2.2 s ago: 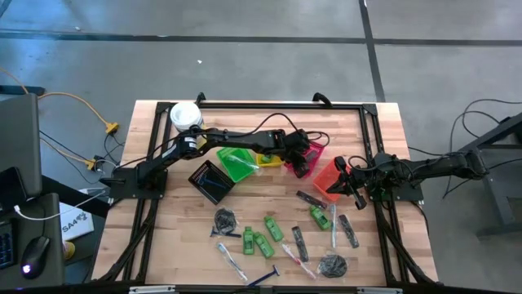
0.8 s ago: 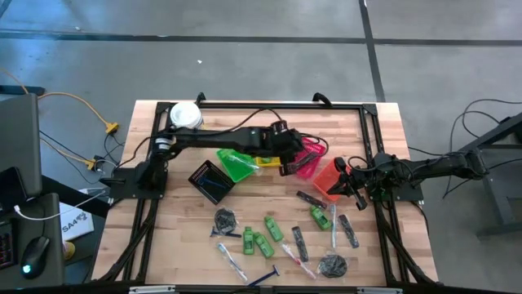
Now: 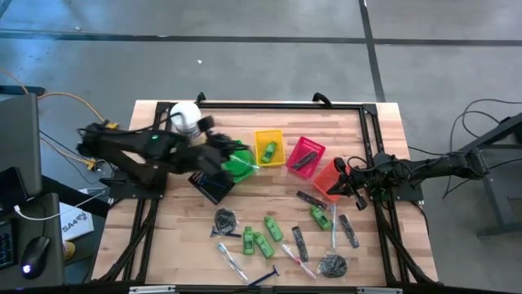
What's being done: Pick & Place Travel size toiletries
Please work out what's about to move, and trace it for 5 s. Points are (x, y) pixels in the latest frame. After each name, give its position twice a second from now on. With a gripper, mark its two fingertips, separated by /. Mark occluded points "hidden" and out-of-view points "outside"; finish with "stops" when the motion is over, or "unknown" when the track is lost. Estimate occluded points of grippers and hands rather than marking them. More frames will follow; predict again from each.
robot's left gripper: (235, 140)/(236, 141) (215, 161)/(215, 161) (206, 172)/(206, 172) (201, 164)/(201, 164) (203, 183)/(203, 183) (204, 176)/(204, 176) (204, 165)/(204, 165) stops
robot's right gripper: (326, 193)/(326, 193) (327, 192)/(326, 192) (326, 192)/(326, 192) (326, 191)/(326, 191) (326, 190)/(326, 190) (322, 178)/(322, 178) (320, 170)/(320, 170) (322, 167)/(322, 167) (320, 176)/(320, 176) (319, 177)/(319, 177) (318, 173)/(318, 173)

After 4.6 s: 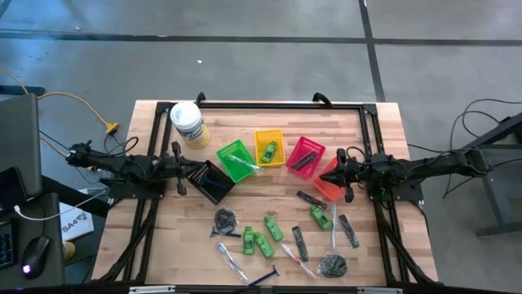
robot's right gripper: (319, 177)/(319, 177) (317, 173)/(317, 173) (317, 173)/(317, 173) (316, 174)/(316, 174) (315, 175)/(315, 175) (316, 182)/(316, 182) (317, 184)/(317, 184) (319, 195)/(319, 195) (318, 216)/(318, 216) (324, 240)/(324, 240) (338, 262)/(338, 262)

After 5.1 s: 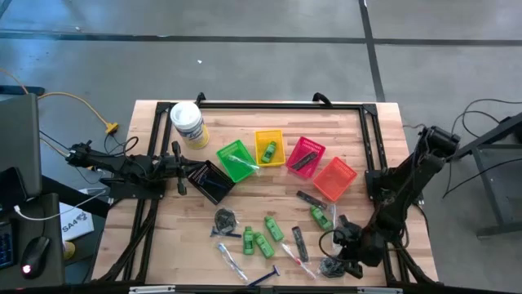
round black item in clear wrapper: (333, 266) (333, 266) (333, 266) (333, 266) (332, 266) (332, 266) (330, 264) (328, 258) (325, 252) (324, 241) (324, 229)
robot's right gripper: (338, 262)/(338, 262) (341, 270)/(342, 260) (340, 269)/(342, 259) (330, 260)/(329, 248) (329, 256)/(328, 245) (328, 256)/(327, 245) (326, 249)/(326, 249) (323, 245)/(323, 245) (329, 245)/(329, 245) (326, 236)/(326, 236) (330, 217)/(330, 216)

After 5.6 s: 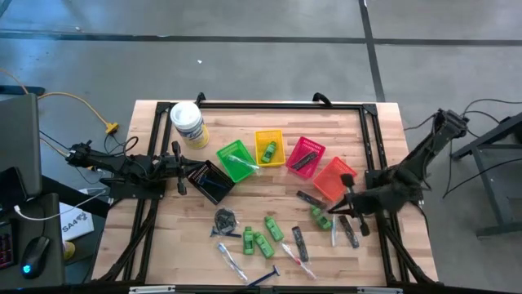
round black item in clear wrapper: (323, 214) (329, 196) (330, 180) (330, 180) (332, 182) (334, 184) (337, 188) (340, 191) stops
orange plastic basket: (334, 179) (334, 179) (334, 179) (335, 179) (335, 179) (337, 181) (342, 184) (346, 187) stops
robot's right gripper: (327, 212)/(327, 212) (329, 190)/(329, 190) (337, 172)/(337, 172) (336, 161)/(336, 161) (335, 168)/(335, 168) (339, 176)/(339, 176) (340, 177)/(341, 177) (337, 180)/(342, 175) (328, 177)/(332, 170) (316, 190)/(315, 185) (316, 189)/(316, 189)

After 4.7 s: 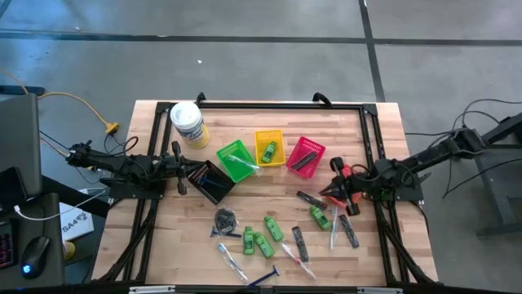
robot's right gripper: (319, 193)/(319, 193) (315, 182)/(315, 182) (321, 164)/(321, 164) (331, 167)/(331, 167) (331, 175)/(331, 175) (330, 177)/(330, 176) (329, 177)/(329, 177) (327, 175)/(327, 175) stops

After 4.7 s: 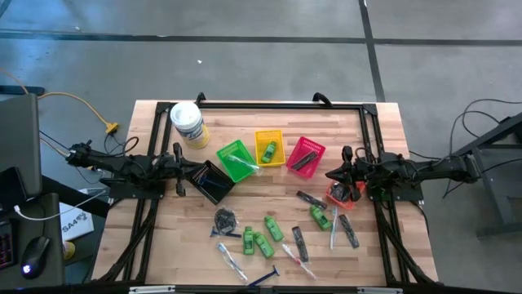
robot's left gripper: (204, 165)/(204, 165) (204, 165)/(204, 165) (204, 165)/(204, 165) (204, 165)/(204, 165) (210, 171)/(210, 171) (241, 180)/(241, 180) (272, 198)/(268, 209) (279, 219)/(269, 231) (280, 222)/(270, 233) stops

